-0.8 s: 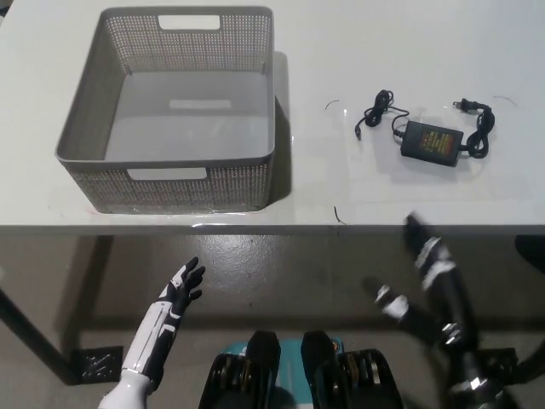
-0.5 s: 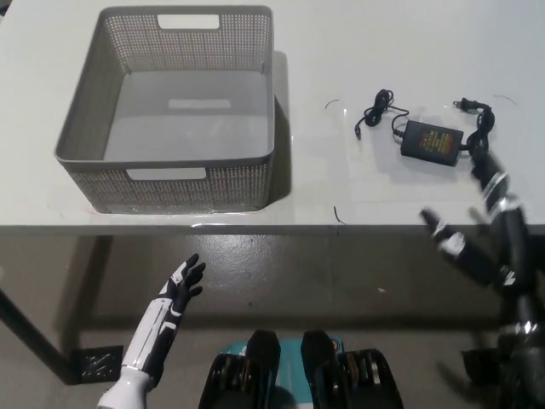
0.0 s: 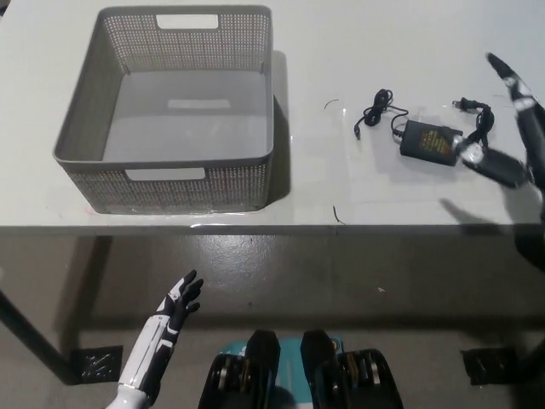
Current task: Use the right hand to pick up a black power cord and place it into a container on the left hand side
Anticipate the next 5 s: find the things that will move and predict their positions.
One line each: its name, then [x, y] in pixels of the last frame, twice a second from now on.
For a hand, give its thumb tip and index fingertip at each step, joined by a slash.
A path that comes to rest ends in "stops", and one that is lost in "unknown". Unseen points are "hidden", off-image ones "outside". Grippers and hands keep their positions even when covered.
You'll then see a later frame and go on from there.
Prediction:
black power adapter with cord: [431, 136] [431, 136] [431, 136] [431, 136] [431, 136] [434, 130] [445, 101] [455, 60] hidden [201, 5] [184, 55]
left robot hand: [198, 305]/[195, 272] [200, 307]/[197, 273] [202, 302]/[199, 268] [203, 297]/[200, 265] [205, 291]/[202, 259] [206, 290]/[205, 253] [207, 295]/[208, 252] [210, 295]/[210, 252] [210, 296]/[212, 254] [219, 300]/[217, 257] [228, 302]/[223, 257]
right robot hand: [443, 133]/[489, 55] [400, 106]/[424, 42] [421, 134]/[432, 75] [420, 154]/[435, 101] [421, 164]/[437, 119] [427, 155]/[437, 114] [436, 124]/[441, 80] [441, 82]/[448, 34] outside [203, 9]/[226, 0] [156, 50]/[178, 1]

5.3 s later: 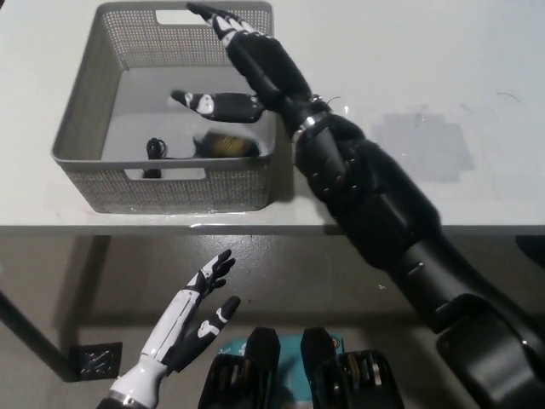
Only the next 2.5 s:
black power adapter with cord: [215, 149] [223, 140] stops
left robot hand: [237, 298]/[230, 251] [246, 299]/[236, 249] [236, 294]/[233, 247] [221, 287]/[231, 245] [219, 290]/[230, 248] [219, 295]/[230, 253]
right robot hand: [173, 95]/[188, 6] [187, 97]/[204, 0] [278, 20]/[358, 0] [331, 187]/[377, 77] [331, 285]/[364, 205] [336, 308]/[368, 238]

